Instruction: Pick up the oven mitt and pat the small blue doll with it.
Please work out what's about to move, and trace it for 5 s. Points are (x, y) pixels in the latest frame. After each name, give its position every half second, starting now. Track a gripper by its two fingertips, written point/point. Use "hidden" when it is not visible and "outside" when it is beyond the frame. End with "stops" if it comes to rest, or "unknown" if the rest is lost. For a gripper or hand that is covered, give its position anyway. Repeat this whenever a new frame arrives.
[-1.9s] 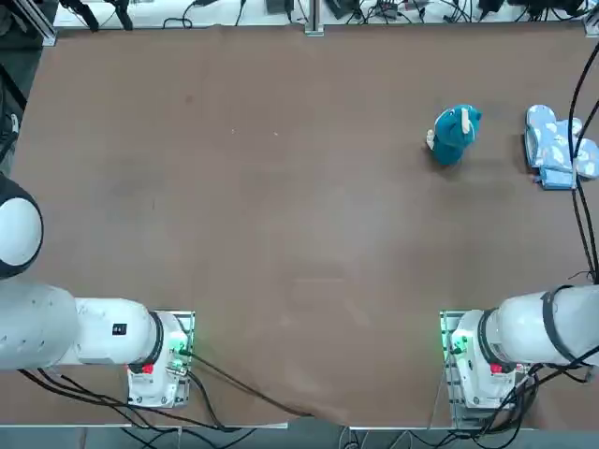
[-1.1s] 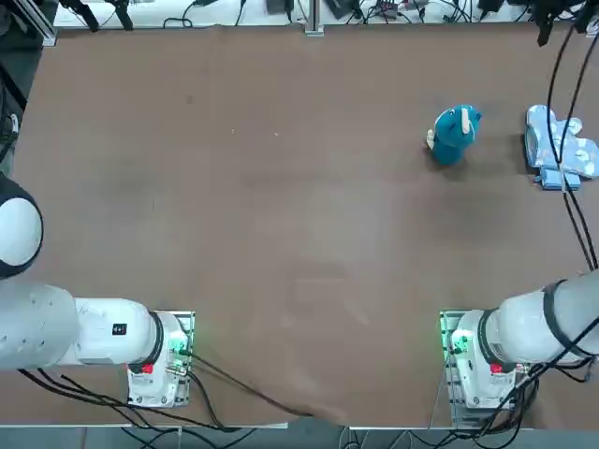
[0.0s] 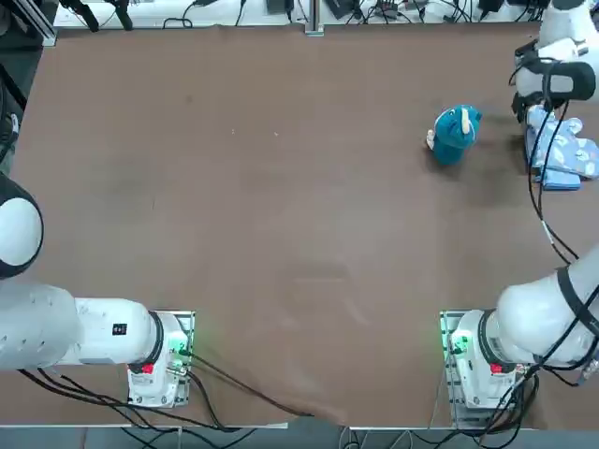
blue patterned oven mitt: (562, 149) (562, 149) (562, 149) (562, 149) (562, 149) (563, 149) (563, 144) (558, 130) (562, 103) (561, 95) (543, 94)
right gripper: (521, 121)/(558, 115) (524, 133)/(559, 128) (526, 141)/(559, 136) (528, 145)/(558, 141) (532, 146)/(553, 143) (536, 147)/(547, 145) (538, 139)/(546, 137) (542, 118)/(550, 116) (558, 79)/(566, 78) (561, 67)/(570, 66) (544, 66)/(553, 66)

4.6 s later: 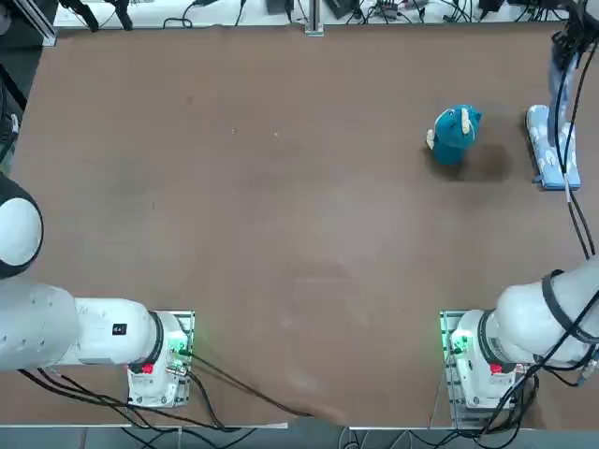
blue patterned oven mitt: (561, 94) (537, 94) (513, 94) (490, 94) (491, 95) (492, 97) (494, 91) (495, 89) (492, 96) (492, 98) (498, 84)
right gripper: (561, 66)/(569, 65) (539, 66)/(548, 67) (517, 66)/(527, 68) (495, 65)/(505, 69) (495, 67)/(506, 71) (495, 68)/(506, 72) (499, 64)/(510, 68) (501, 61)/(511, 66) (498, 67)/(508, 73) (498, 68)/(508, 74) (508, 53)/(519, 59)

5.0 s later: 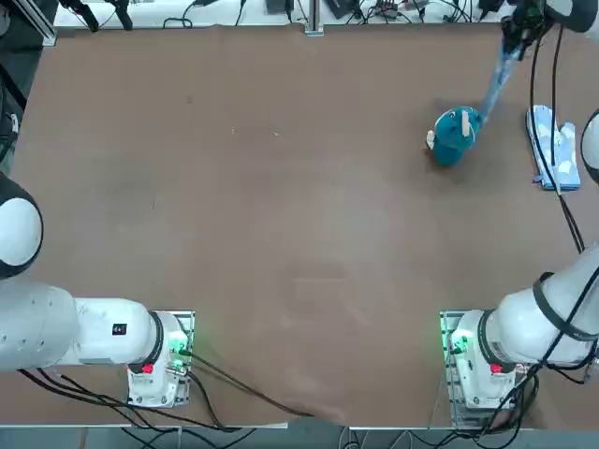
blue patterned oven mitt: (498, 84) hidden hidden hidden (593, 145) (581, 148) (572, 148) (567, 146) (563, 146) (557, 146) (557, 146)
right gripper: (508, 53)/(519, 59) outside outside outside (590, 130)/(597, 129) (565, 132)/(573, 131) (548, 134)/(557, 133) (541, 133)/(553, 132) (534, 133)/(552, 130) (529, 106)/(562, 99) (525, 74)/(561, 59)

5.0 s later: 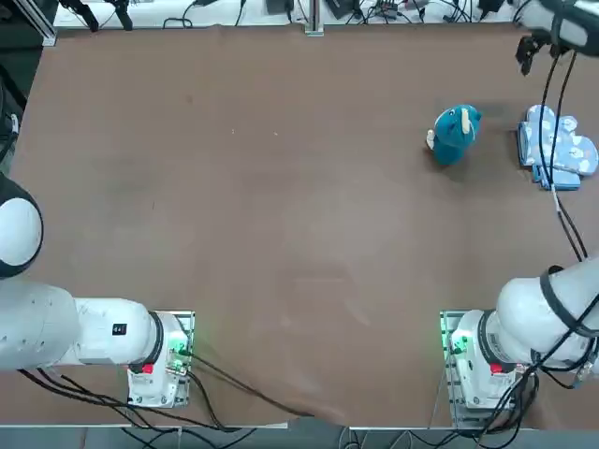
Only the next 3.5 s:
right gripper: (525, 74)/(561, 59) (525, 44)/(558, 34) (528, 20)/(563, 16) outside outside outside outside (514, 16)/(554, 13)

